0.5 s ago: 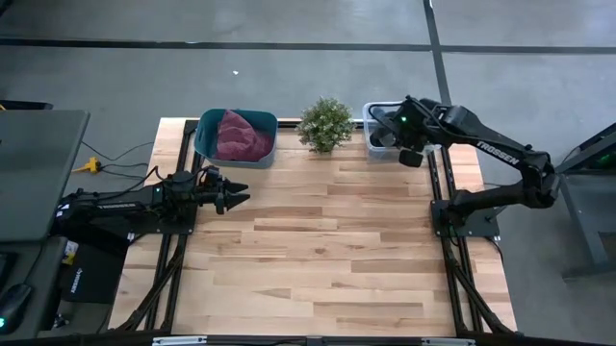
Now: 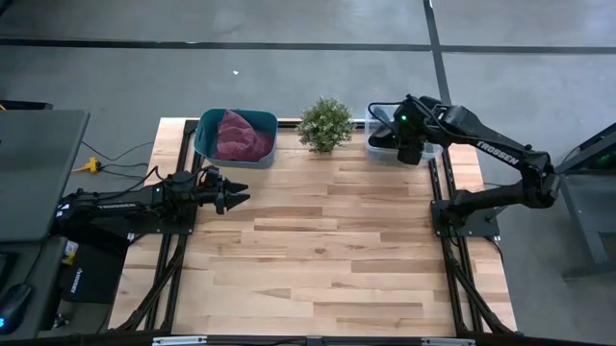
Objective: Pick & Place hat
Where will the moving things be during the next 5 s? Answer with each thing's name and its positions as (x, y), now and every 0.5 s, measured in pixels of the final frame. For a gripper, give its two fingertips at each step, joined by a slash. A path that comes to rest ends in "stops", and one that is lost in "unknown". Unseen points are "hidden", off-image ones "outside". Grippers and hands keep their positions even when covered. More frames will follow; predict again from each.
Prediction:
robot's right gripper: (408, 132)/(408, 131) (411, 127)/(412, 126) (405, 128)/(405, 127) (406, 132)/(406, 131) (406, 136)/(407, 136) (404, 142)/(408, 136) (407, 137)/(412, 130) (396, 135)/(398, 132) (418, 146)/(418, 146) (419, 146)/(419, 146) (395, 151)/(395, 151)

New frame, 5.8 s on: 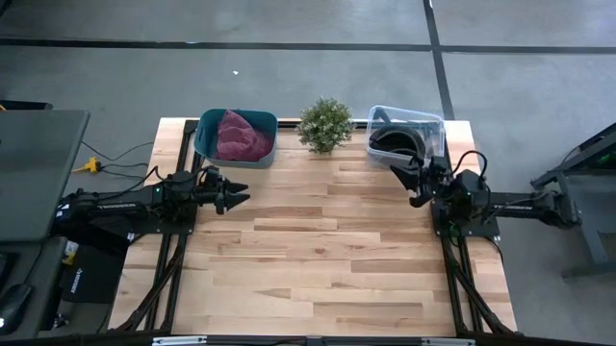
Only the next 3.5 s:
robot's right gripper: (390, 167)/(390, 167) (399, 169)/(399, 169) (388, 183)/(388, 183) (386, 192)/(386, 192) stops

